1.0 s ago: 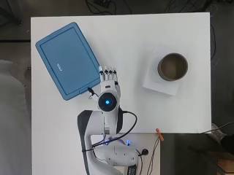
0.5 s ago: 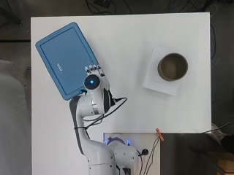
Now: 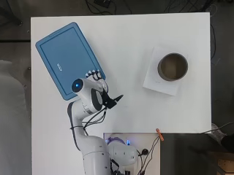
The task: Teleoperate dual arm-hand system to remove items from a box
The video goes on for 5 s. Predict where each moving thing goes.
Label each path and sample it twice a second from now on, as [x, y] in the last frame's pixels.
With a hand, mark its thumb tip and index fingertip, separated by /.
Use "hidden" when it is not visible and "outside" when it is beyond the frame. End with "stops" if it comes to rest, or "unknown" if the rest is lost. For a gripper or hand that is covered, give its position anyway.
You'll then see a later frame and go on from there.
blue plastic lid: [70, 61] [70, 61] [70, 62] [61, 54] [68, 32] [70, 23] stops
red and white snack packet: hidden hidden hidden hidden [55, 52] hidden [55, 52] [59, 52] [66, 57] [93, 62] [133, 62]
five-fingered robot hand: [81, 91]/[87, 74] [82, 93]/[85, 78] [82, 91]/[85, 80] [69, 77]/[72, 68] [67, 76]/[68, 61] [54, 63]/[55, 46] [49, 56]/[49, 42] [54, 54]/[54, 45] [60, 55]/[64, 52] [86, 58]/[94, 56] [126, 61]/[134, 56]

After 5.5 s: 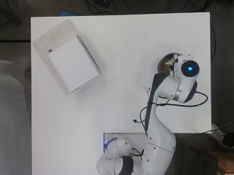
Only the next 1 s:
five-fingered robot hand: [166, 64]/[174, 55] [158, 65]/[177, 43] [132, 65]/[144, 39]

